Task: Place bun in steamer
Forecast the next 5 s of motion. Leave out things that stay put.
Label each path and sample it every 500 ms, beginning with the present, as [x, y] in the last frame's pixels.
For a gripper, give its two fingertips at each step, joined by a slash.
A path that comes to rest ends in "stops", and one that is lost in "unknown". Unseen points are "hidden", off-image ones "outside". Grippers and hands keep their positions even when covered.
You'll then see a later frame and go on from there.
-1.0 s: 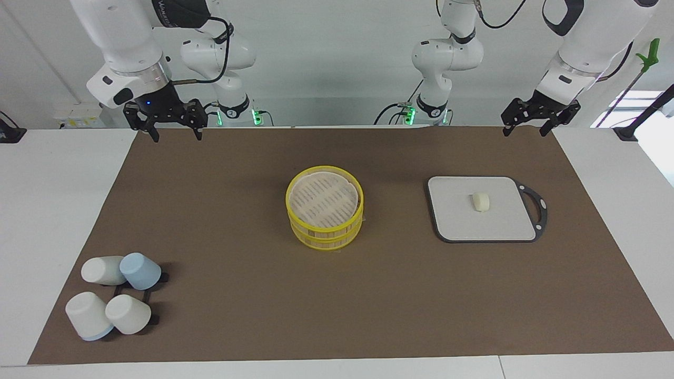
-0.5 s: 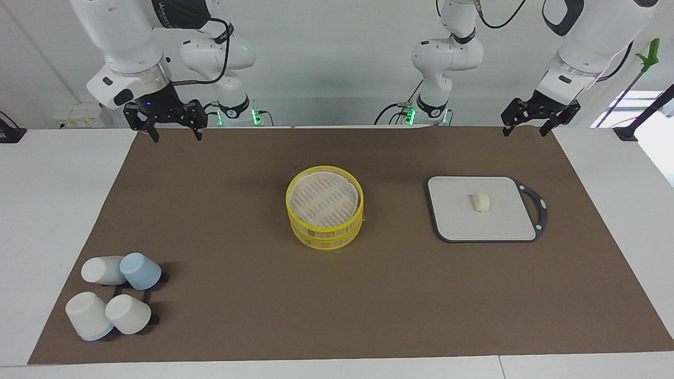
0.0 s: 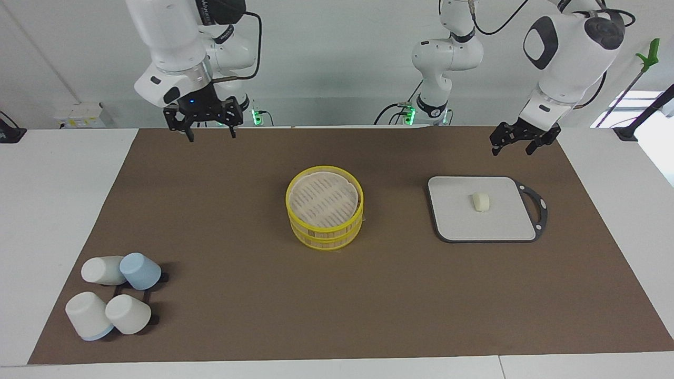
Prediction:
yellow-rimmed steamer lid: [324, 201] [324, 201] [324, 201] [324, 201] [322, 201] [308, 198] [236, 195] [171, 192] [172, 193] [185, 193] [265, 193]
small white bun: [481, 201] [481, 201] [481, 201] [481, 201] [479, 201] [462, 195] [427, 200] [342, 213] [333, 217] stops
robot's left gripper: [496, 153]/[528, 153] [476, 185]/[503, 185] [465, 199]/[492, 199] [471, 201]/[484, 202] [479, 198]/[486, 198] [457, 190]/[464, 189] [414, 198]/[421, 196] [327, 214]/[334, 213] [321, 219]/[336, 216] [358, 198]/[386, 188] [468, 168]/[499, 162]
robot's right gripper: [193, 140]/[232, 136] [325, 172]/[359, 170] [346, 203]/[377, 201] [352, 206]/[370, 204] [355, 207]/[365, 207] [353, 201]/[356, 201] [271, 188]/[274, 188] [216, 184]/[219, 183] [218, 184]/[221, 183] [220, 183]/[223, 182] [321, 183]/[324, 183]

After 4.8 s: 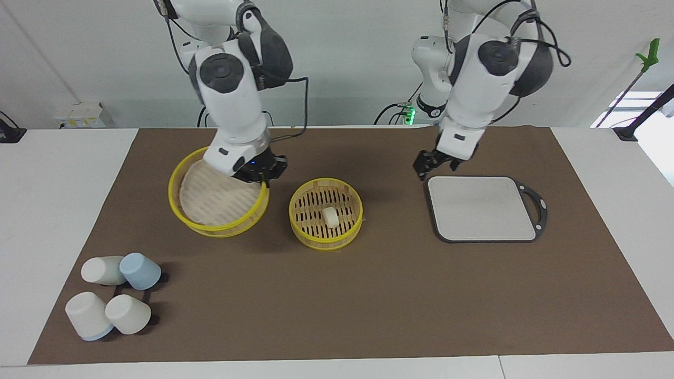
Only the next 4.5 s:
yellow-rimmed steamer lid: [219, 192] [319, 196] [324, 198] stops
robot's left gripper: [420, 179]/[449, 170] [494, 157]/[526, 155] [500, 138]/[533, 138] [503, 133]/[537, 133] stops
robot's right gripper: [261, 187]/[264, 186] [360, 192]/[363, 192] [359, 205]/[361, 205] [361, 203]/[364, 203] [361, 204]/[366, 204] [357, 202]/[375, 200] [307, 184]/[340, 184] [189, 144]/[228, 147] [151, 129]/[191, 133] [137, 135]/[176, 138]

